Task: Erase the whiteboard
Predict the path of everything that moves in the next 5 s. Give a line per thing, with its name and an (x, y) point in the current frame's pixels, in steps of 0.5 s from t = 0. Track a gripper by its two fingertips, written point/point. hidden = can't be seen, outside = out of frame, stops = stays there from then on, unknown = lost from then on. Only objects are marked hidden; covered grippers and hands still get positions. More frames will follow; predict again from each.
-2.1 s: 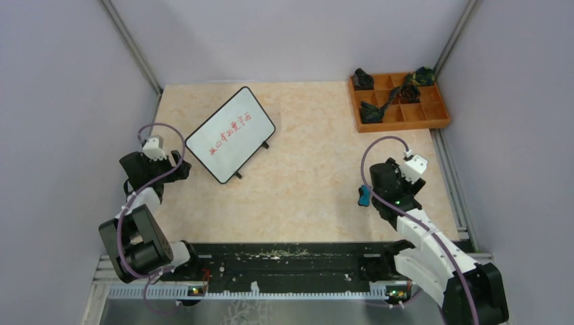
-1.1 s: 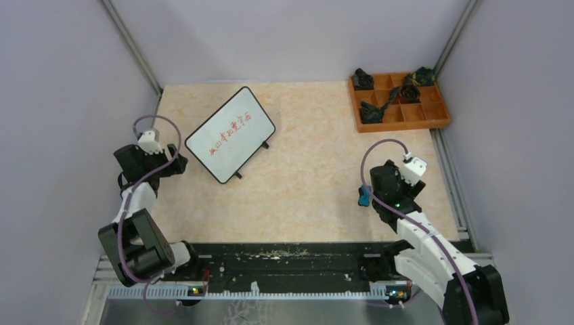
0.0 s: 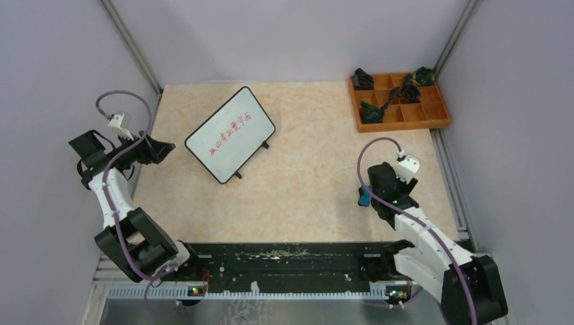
blue eraser: (364, 196) (364, 196) (364, 196) (364, 196) (364, 196) (359, 192) (344, 175) (325, 152) (311, 134) (286, 115) (265, 111)
robot's left gripper: (160, 142)/(173, 144) (167, 141)/(181, 145) (185, 142)/(198, 147) (184, 142)/(198, 146) (183, 141)/(197, 146) (182, 141)/(197, 146) (183, 142)/(197, 146) (184, 138)/(196, 142) (189, 138)/(198, 141) stops
robot's right gripper: (384, 179)/(400, 188) (370, 170)/(386, 176) (362, 182)/(375, 186) (359, 190)/(373, 194) (360, 192)/(370, 195) (363, 194)/(364, 194) (347, 174)/(348, 174) (326, 152)/(327, 152) (311, 132)/(312, 132) (283, 113)/(284, 113) (265, 112)/(266, 112)

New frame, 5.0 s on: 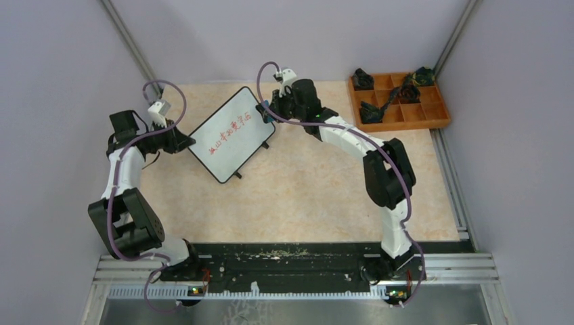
blue eraser: (265, 111) (258, 114) (252, 107) (240, 117) (217, 142) (213, 147) (239, 116) (249, 108) (250, 110) (241, 120) (221, 139)
robot's right gripper: (265, 112)/(266, 112) (260, 117)/(261, 116) (254, 107)/(255, 107) (242, 115)/(243, 114) (218, 143)/(218, 142) (215, 147)/(215, 146) (241, 117)/(242, 116) (249, 103)/(250, 103) (252, 114)/(253, 114) (242, 120)/(243, 120) (221, 139)/(221, 139)

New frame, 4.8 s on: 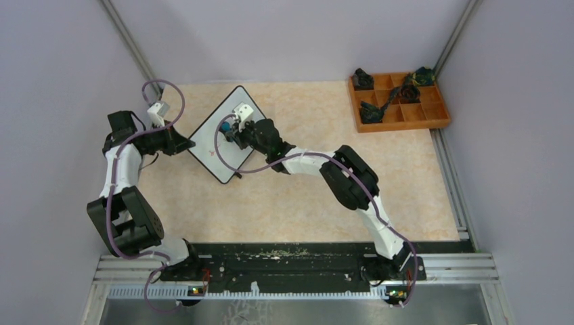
blue eraser: (227, 131) (211, 155) (211, 156) (226, 138) (250, 107) (263, 108) (290, 110) (340, 155) (358, 179) (357, 184) (356, 186)
robot's right gripper: (226, 133)/(227, 132) (208, 158)/(209, 157) (209, 159)/(210, 158) (226, 140)/(227, 139) (252, 107)/(253, 107) (260, 115)/(261, 114) (289, 111)/(290, 110) (351, 161)/(352, 161) (363, 177)/(364, 177) (355, 181)/(360, 181) (350, 182)/(362, 183)

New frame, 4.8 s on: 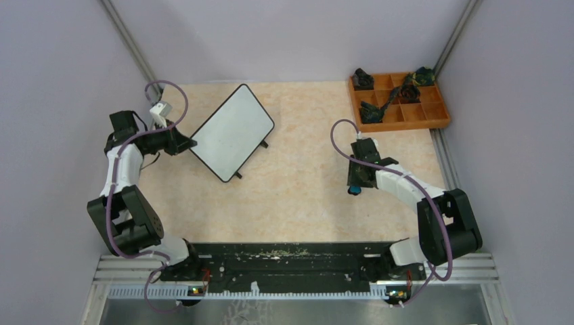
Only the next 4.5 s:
robot's left gripper: (196, 142)/(196, 142) (196, 149)/(199, 150) (194, 151)/(203, 154) (188, 143)/(201, 148) (154, 141)/(175, 140) (147, 149)/(166, 145) (165, 158)/(183, 154) (171, 153)/(189, 148) stops
robot's right gripper: (351, 182)/(360, 183) (349, 182)/(362, 183) (349, 182)/(362, 183) (350, 177)/(367, 179) (359, 172)/(376, 175) (357, 174)/(375, 177) stops

